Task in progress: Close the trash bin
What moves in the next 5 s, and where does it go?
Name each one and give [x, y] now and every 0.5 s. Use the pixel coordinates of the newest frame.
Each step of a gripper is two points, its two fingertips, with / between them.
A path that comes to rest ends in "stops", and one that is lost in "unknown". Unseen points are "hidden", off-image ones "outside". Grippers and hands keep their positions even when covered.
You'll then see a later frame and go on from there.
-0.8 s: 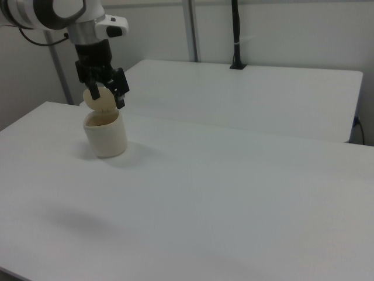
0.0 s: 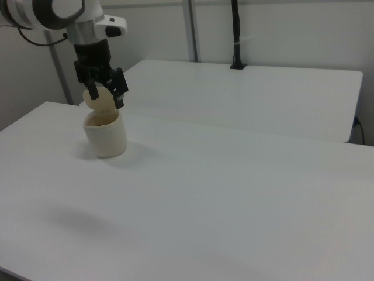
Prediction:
gripper: [120, 107]/[97, 99] [119, 107]/[97, 99] [119, 108]/[97, 100] [121, 108]/[99, 100] [118, 104]/[107, 98] [111, 90]/[111, 90] [109, 77]/[109, 77] [103, 79]/[103, 79] [101, 86]/[101, 86] stops

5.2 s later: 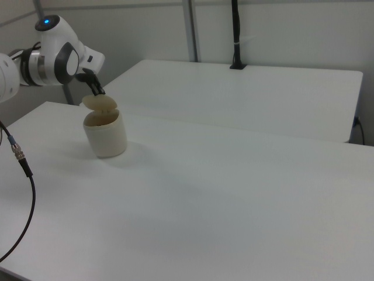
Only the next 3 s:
cream trash bin lid: [99, 102] [100, 108] [101, 113] [102, 118] stops
gripper: [103, 94]/[103, 94] [101, 103]/[100, 103] [101, 114]/[101, 114] [102, 122]/[102, 122] [103, 122]/[103, 122] [100, 103]/[97, 99] [100, 106]/[84, 95]

